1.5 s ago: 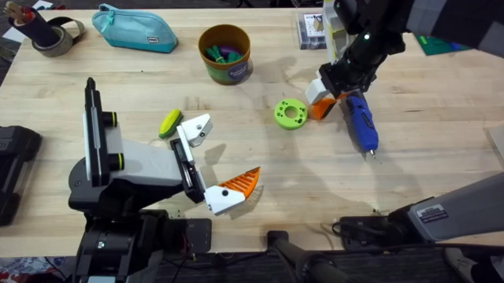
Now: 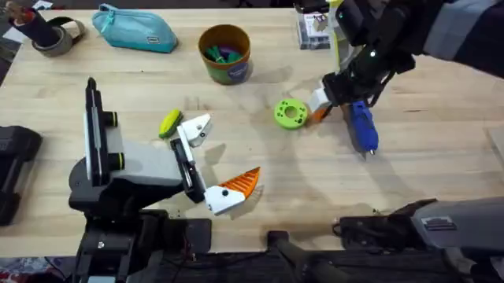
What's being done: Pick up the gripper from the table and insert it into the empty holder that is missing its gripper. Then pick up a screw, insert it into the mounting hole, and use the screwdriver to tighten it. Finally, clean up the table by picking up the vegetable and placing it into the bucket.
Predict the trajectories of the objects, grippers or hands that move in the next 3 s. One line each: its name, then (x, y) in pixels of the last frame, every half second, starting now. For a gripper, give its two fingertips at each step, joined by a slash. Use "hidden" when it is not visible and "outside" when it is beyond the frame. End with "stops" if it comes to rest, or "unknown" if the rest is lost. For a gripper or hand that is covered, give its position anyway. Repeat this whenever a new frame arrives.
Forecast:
orange gripper finger: (320, 112) (318, 112) (322, 111) (329, 99) (330, 86) (310, 71) (289, 55)
right gripper: (313, 112)/(328, 108) (310, 114)/(326, 108) (317, 119)/(327, 109) (323, 106)/(329, 101) (321, 92)/(325, 91) (291, 71)/(293, 78) (262, 49)/(262, 66)

